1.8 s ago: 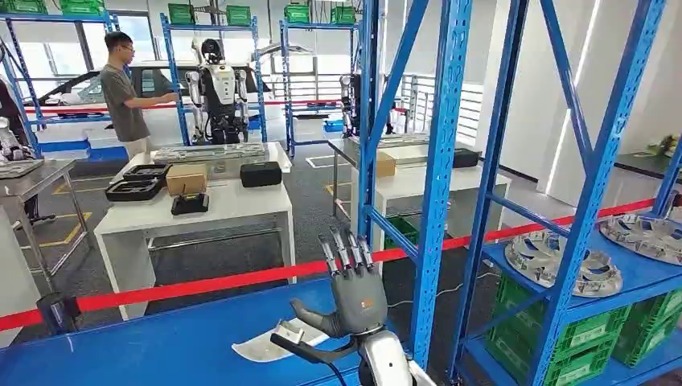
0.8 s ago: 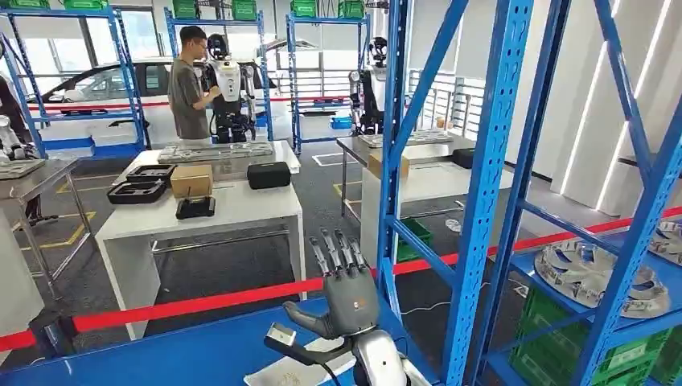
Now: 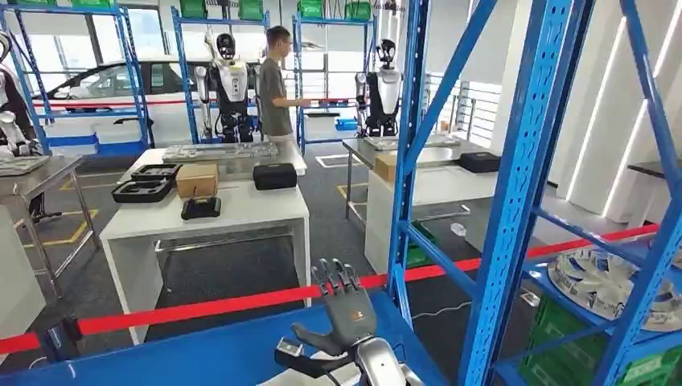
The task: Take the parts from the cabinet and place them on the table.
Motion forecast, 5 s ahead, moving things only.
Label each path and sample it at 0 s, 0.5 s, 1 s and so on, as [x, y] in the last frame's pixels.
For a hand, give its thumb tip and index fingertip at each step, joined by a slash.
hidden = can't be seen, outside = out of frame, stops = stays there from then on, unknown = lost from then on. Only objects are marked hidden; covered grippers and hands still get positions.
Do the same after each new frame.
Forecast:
right robot hand: [293, 327]/[313, 268] [302, 358]/[319, 301] [308, 370]/[325, 315] [314, 379]/[327, 321] [322, 384]/[328, 327] [326, 376]/[331, 319] [319, 365]/[332, 307] [304, 369]/[325, 315] [299, 379]/[321, 326] [304, 383]/[324, 333] [312, 384]/[308, 351]

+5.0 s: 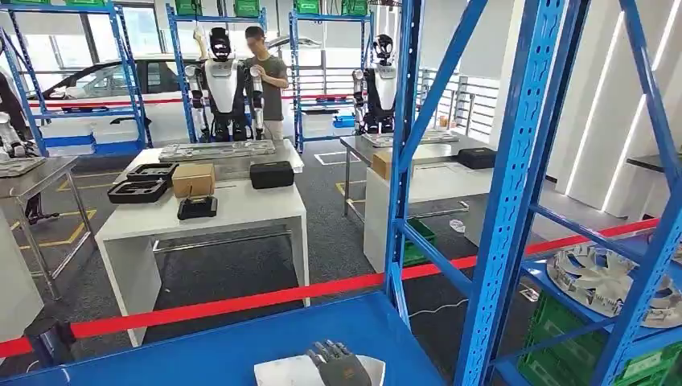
white curved plastic panel: [312, 380] [293, 379] [281, 367] [277, 362] [275, 358] [283, 357] [285, 355] [279, 356] [273, 365] [269, 376] hidden
right robot hand: [312, 384]/[308, 351] [309, 384]/[303, 353] [310, 384]/[302, 351] [315, 381]/[308, 347] [321, 376]/[317, 342] [321, 375]/[316, 340] [321, 373]/[315, 340] [322, 375]/[317, 341] [322, 378]/[318, 344] [323, 382]/[318, 348] [305, 383]/[301, 343]

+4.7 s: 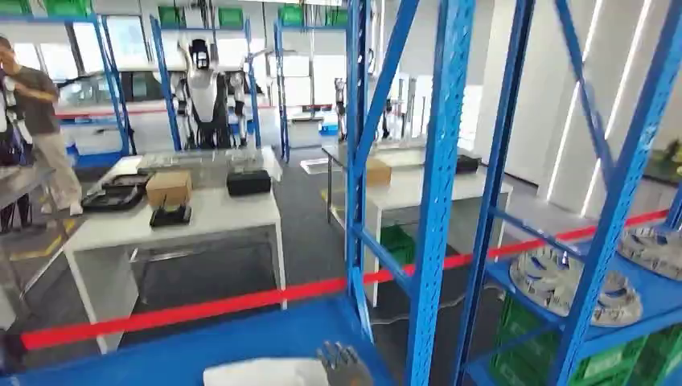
right robot hand: [323, 384]/[318, 350] [290, 383]/[287, 337] [264, 384]/[255, 338] [258, 384]/[247, 345] [268, 384]/[260, 353] [282, 384]/[278, 360] [295, 384]/[294, 367] [300, 384]/[298, 373] [303, 384]/[303, 377] [306, 384]/[308, 380] [309, 384]/[314, 382]

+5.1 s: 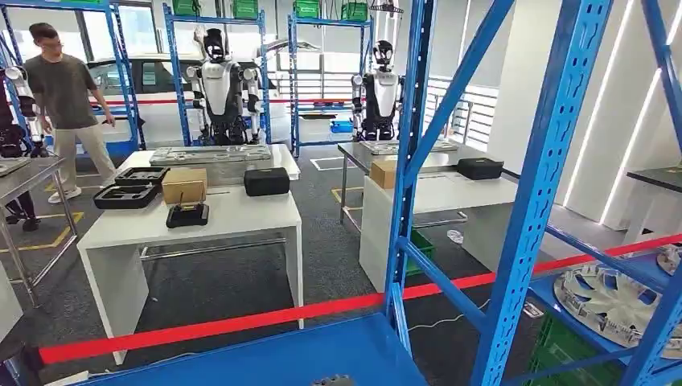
white curved plastic panel: hidden [308, 359] [301, 332] [290, 317] [279, 307] [278, 303] [284, 306] [291, 319] [298, 318] [286, 301] [293, 295]
right robot hand: [309, 384]/[314, 383] [312, 341]/[308, 321] [306, 305]/[301, 282] [298, 290]/[292, 265] [288, 278]/[282, 253] [288, 274]/[281, 249] [293, 277]/[288, 252] [299, 289]/[293, 265] [306, 287]/[301, 265] [296, 271]/[289, 247] [302, 266]/[298, 242]

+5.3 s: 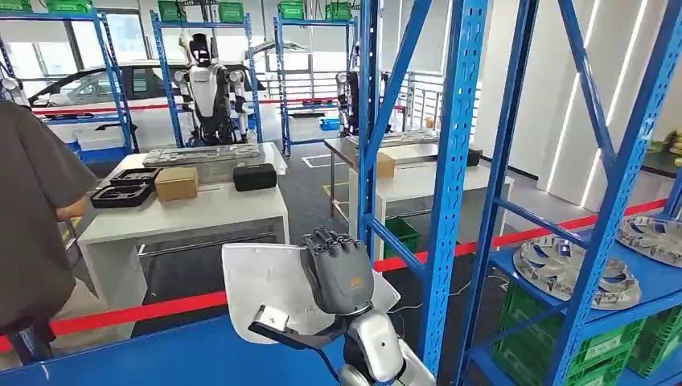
white curved plastic panel: [297, 291] [302, 293] [312, 291] [321, 289] [319, 289] [322, 287] [328, 282] [329, 283] [331, 281] [332, 289] [333, 297]
right robot hand: [307, 262]/[304, 238] [313, 265]/[309, 241] [322, 264]/[319, 240] [332, 264]/[329, 240] [328, 262]/[324, 240] [331, 260]/[327, 238] [338, 256]/[335, 234] [339, 257]/[335, 234] [341, 255]/[337, 233] [341, 263]/[337, 241] [342, 271]/[338, 249]

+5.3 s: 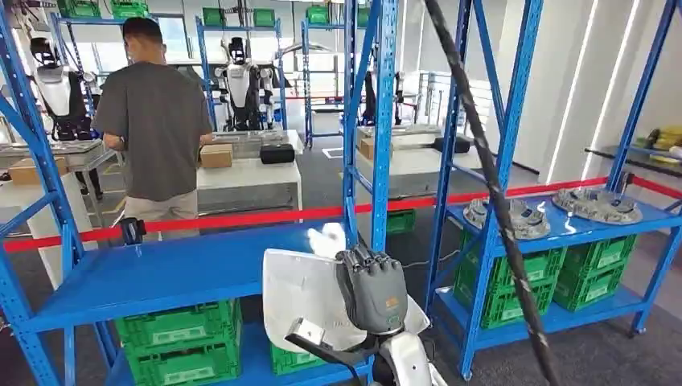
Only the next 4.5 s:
white curved plastic panel: [334, 301] [334, 304] [345, 314] [356, 326] [350, 329] [344, 333] [339, 332] [337, 341] [338, 347] [340, 352]
right robot hand: [342, 275]/[338, 254] [341, 276]/[337, 254] [353, 284]/[350, 263] [363, 292]/[358, 271] [359, 294]/[353, 271] [355, 295]/[348, 272] [352, 294]/[345, 271] [352, 301]/[345, 277] [351, 307]/[344, 284] [351, 314]/[343, 290]

